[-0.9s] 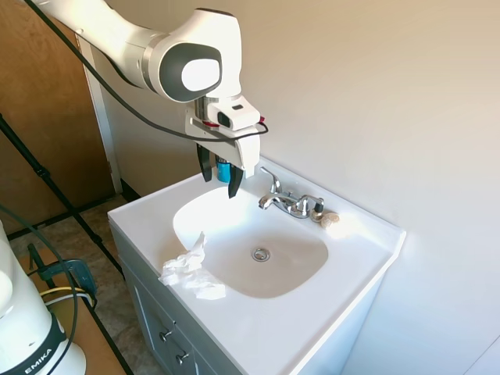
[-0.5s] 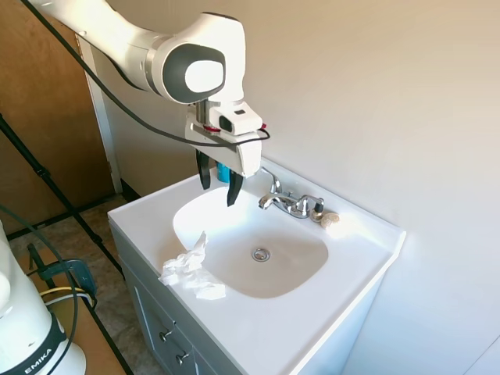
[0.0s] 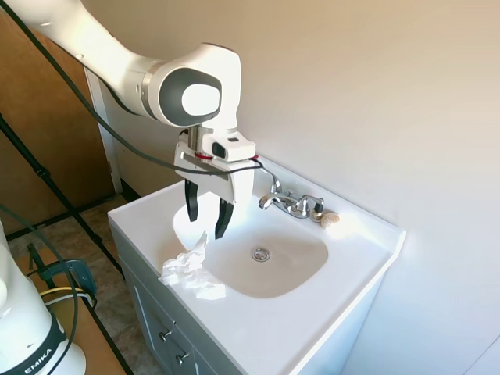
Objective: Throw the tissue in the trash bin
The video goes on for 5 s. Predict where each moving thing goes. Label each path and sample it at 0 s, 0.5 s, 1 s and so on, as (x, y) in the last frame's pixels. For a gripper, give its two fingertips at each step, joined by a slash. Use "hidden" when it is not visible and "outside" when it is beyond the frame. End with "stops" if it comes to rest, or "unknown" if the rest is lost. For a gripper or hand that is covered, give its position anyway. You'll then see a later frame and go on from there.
crumpled white tissue: (193, 272) (193, 272) (193, 272) (195, 270) (197, 266) (201, 250) (193, 193) (174, 158) (156, 157) (154, 164) hidden
gripper: (218, 237)/(195, 221) (209, 266)/(186, 250) (210, 276)/(187, 259) (209, 272)/(189, 258) (206, 269)/(197, 262) (209, 249)/(209, 249) (196, 179)/(196, 179) (175, 151)/(175, 151) (160, 154)/(160, 154) (159, 159)/(158, 159) (163, 161)/(156, 159)

